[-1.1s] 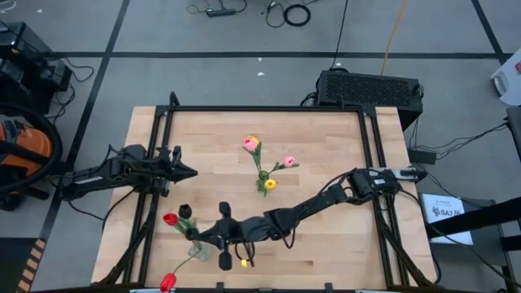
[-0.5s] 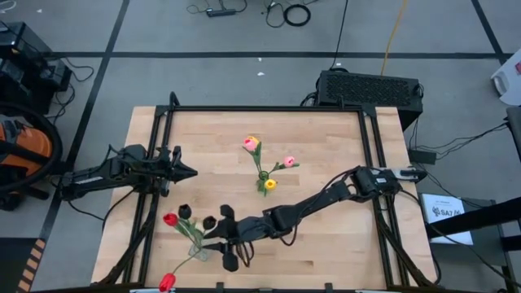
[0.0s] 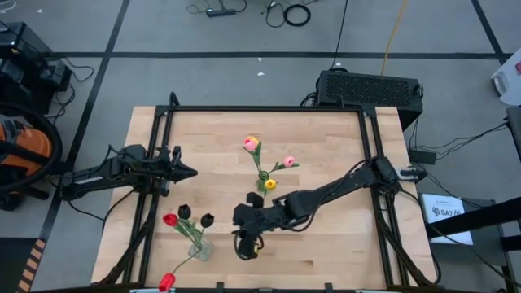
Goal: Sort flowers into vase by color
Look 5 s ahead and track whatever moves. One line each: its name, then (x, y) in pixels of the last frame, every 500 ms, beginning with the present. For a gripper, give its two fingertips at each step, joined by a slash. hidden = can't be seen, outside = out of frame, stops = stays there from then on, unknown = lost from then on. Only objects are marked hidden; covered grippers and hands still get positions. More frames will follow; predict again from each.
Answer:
robot's left gripper: (197, 173)/(197, 174) (197, 173)/(197, 174) (197, 173)/(197, 174) (197, 173)/(197, 174) (197, 172)/(197, 173) (197, 158)/(197, 159) (202, 162)/(202, 163) (204, 169)/(204, 171) stops
robot's right gripper: (230, 234)/(231, 227) (264, 220)/(264, 220) (290, 206)/(290, 206) (314, 187)/(314, 187) (317, 176)/(317, 176) (322, 168)/(322, 168) (323, 169)/(323, 169) (323, 169)/(323, 169) (323, 169)/(323, 169) (322, 174)/(322, 174) (322, 174)/(322, 174)

